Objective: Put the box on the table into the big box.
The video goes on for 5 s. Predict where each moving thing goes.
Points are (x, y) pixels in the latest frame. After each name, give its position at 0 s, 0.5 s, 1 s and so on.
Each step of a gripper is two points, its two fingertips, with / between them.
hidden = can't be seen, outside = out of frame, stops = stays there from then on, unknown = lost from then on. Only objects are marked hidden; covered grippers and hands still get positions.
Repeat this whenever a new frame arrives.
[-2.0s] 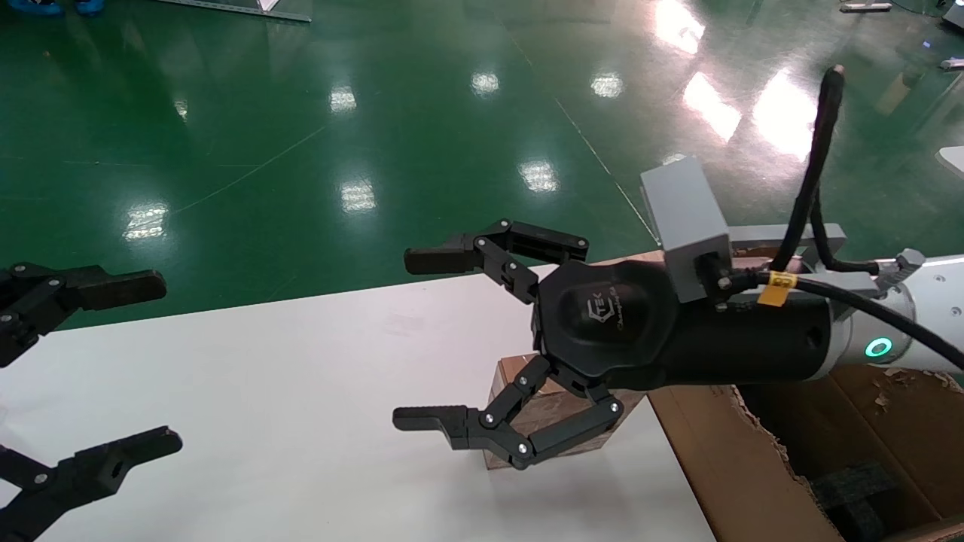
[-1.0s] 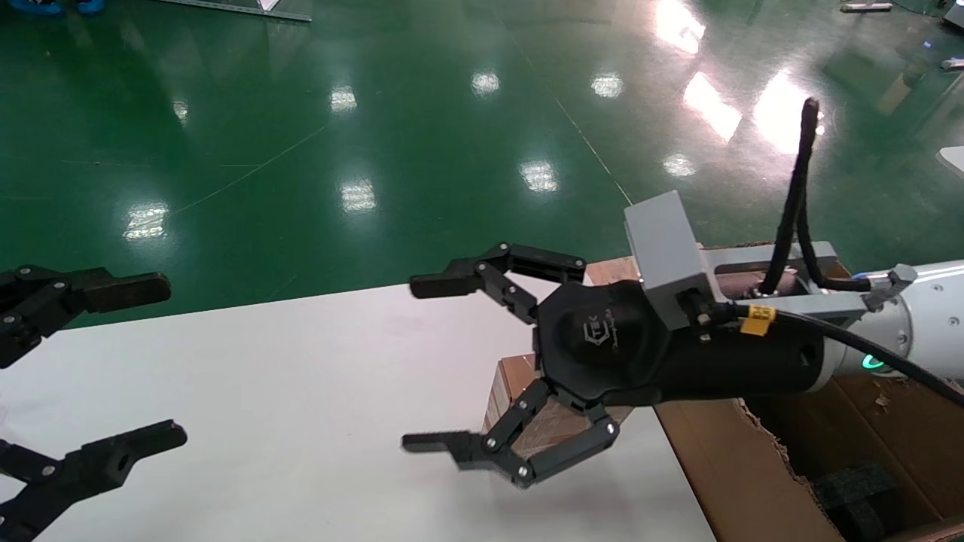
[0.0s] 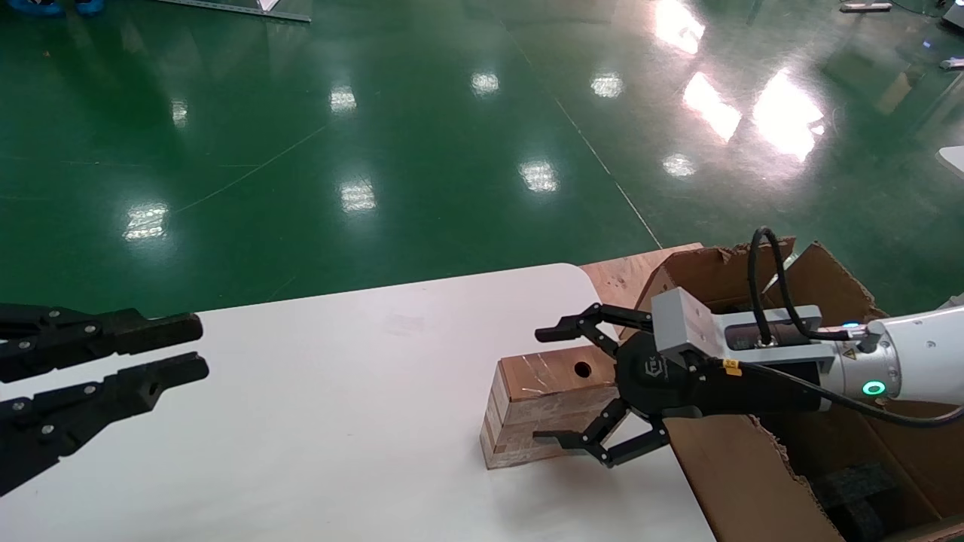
small brown cardboard box with a hole: (556, 403) (556, 403) (556, 403) (556, 403) (556, 403) (556, 403) (557, 404) (554, 388) (561, 309) (713, 304) (865, 300)
robot's left gripper: (104, 372)/(100, 331) (106, 355)/(105, 346) (106, 354)/(105, 347) (106, 354)/(105, 347) (106, 354)/(105, 347) (105, 362)/(103, 340) (99, 389)/(92, 318) (81, 421)/(73, 300) (72, 433)/(63, 294) stops
robot's right gripper: (531, 427)/(532, 348) (545, 408)/(548, 337) (554, 421)/(556, 351) (561, 421)/(562, 351) (565, 421)/(567, 352) (565, 421)/(567, 351) (562, 417)/(563, 355) (550, 400)/(552, 360) (580, 227)/(588, 196) (819, 171)/(837, 143) (856, 253)/(874, 233)

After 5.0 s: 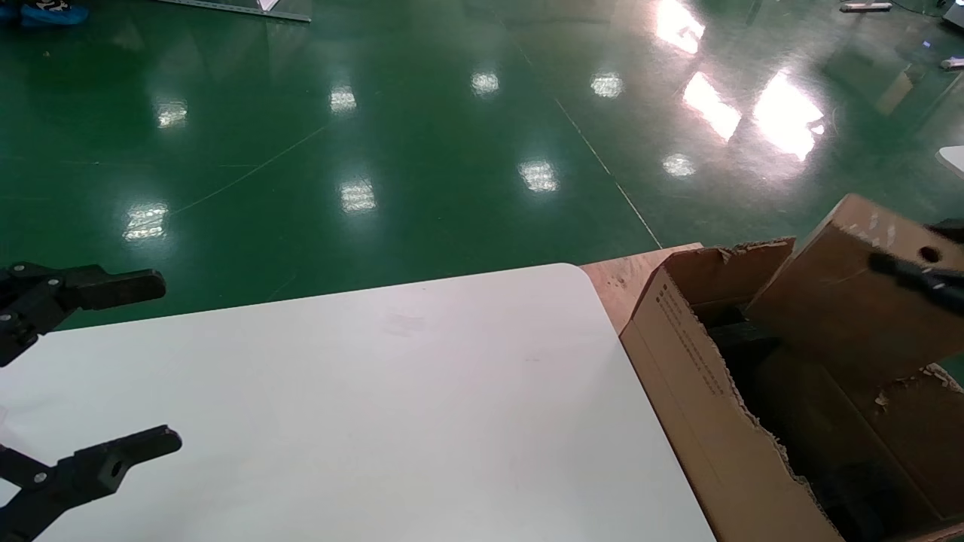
small brown cardboard box with a hole: (865, 300) (828, 351) (859, 375) (870, 386) (877, 393) (880, 399) (873, 407) (875, 413) (881, 417) (797, 422) (797, 422)
robot's right gripper: (856, 253)/(874, 233) (837, 296)/(856, 281) (880, 320)/(903, 308) (896, 332)/(920, 324) (902, 340)/(927, 333) (906, 352)/(932, 346) (895, 359)/(921, 354) (900, 362)/(926, 357) (906, 368)/(934, 363) (902, 372)/(943, 364) (869, 334)/(926, 319)

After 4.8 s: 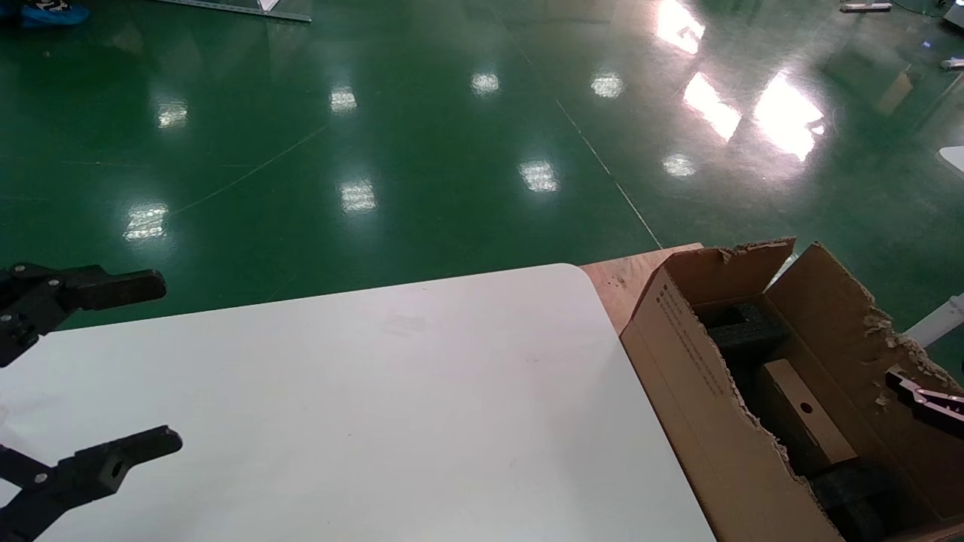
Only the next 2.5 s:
robot's right gripper: (889, 361)/(943, 350) (818, 259)/(875, 236) (716, 117)/(771, 73) (688, 99)/(741, 49) (632, 102)/(675, 46) (555, 141)/(587, 75)

